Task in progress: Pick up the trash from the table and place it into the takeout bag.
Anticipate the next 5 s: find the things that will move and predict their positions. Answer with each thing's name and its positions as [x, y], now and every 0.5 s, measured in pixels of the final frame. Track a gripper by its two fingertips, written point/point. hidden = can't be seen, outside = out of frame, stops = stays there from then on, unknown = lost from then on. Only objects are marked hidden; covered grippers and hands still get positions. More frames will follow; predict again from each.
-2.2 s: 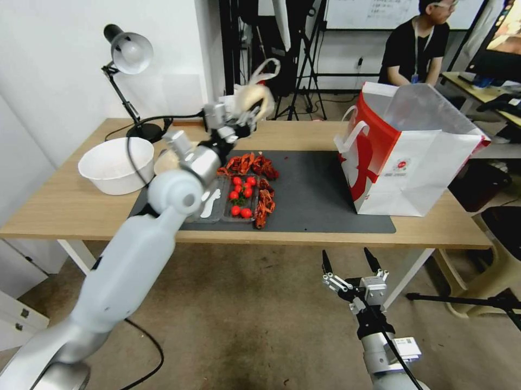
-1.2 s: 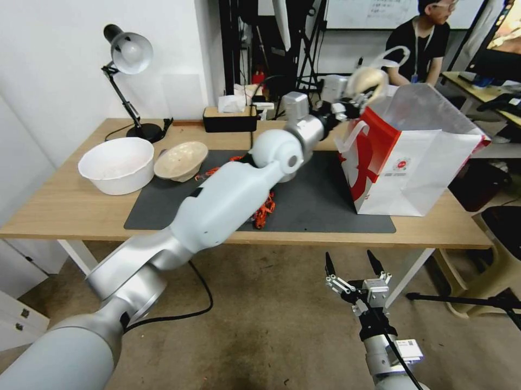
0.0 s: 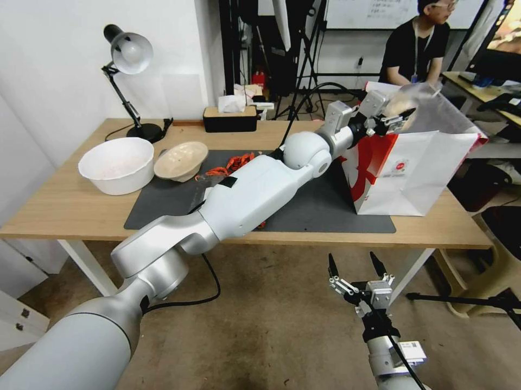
beige paper bowl: [181, 161] [181, 161] [181, 161] [181, 161] [181, 161] [181, 161] [181, 161] [181, 161] [183, 161] [188, 160] [202, 124]
robot's left gripper: [393, 97]/[416, 110] [378, 83]/[416, 101] [349, 84]/[387, 99] [265, 124]/[297, 135] [187, 164]/[220, 167] [164, 195]/[195, 187] [161, 186]/[180, 164] [161, 192]/[177, 168] [173, 183]/[181, 167] [178, 173]/[180, 171] [184, 145]/[184, 145]
robot's right gripper: [371, 252]/[331, 254] [370, 252]/[330, 254] [369, 253]/[329, 255] [366, 255]/[327, 257] [365, 256]/[325, 259] [363, 257]/[323, 260] [365, 259]/[325, 261] [365, 260]/[325, 262] stops

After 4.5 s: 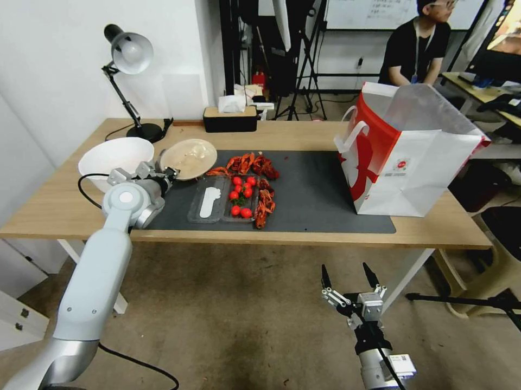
beige paper bowl: [188, 160] [202, 124] [272, 92] [355, 62] [409, 67] [405, 106] hidden hidden hidden hidden hidden
robot's left gripper: [178, 173]/[180, 171] [184, 145]/[184, 145] [225, 95]/[225, 95] [289, 73]/[290, 73] [395, 62]/[395, 63] [390, 73]/[396, 79] [373, 59]/[399, 82] [306, 59]/[345, 75] [216, 102]/[255, 110] [173, 168]/[213, 172] [152, 216]/[193, 218]

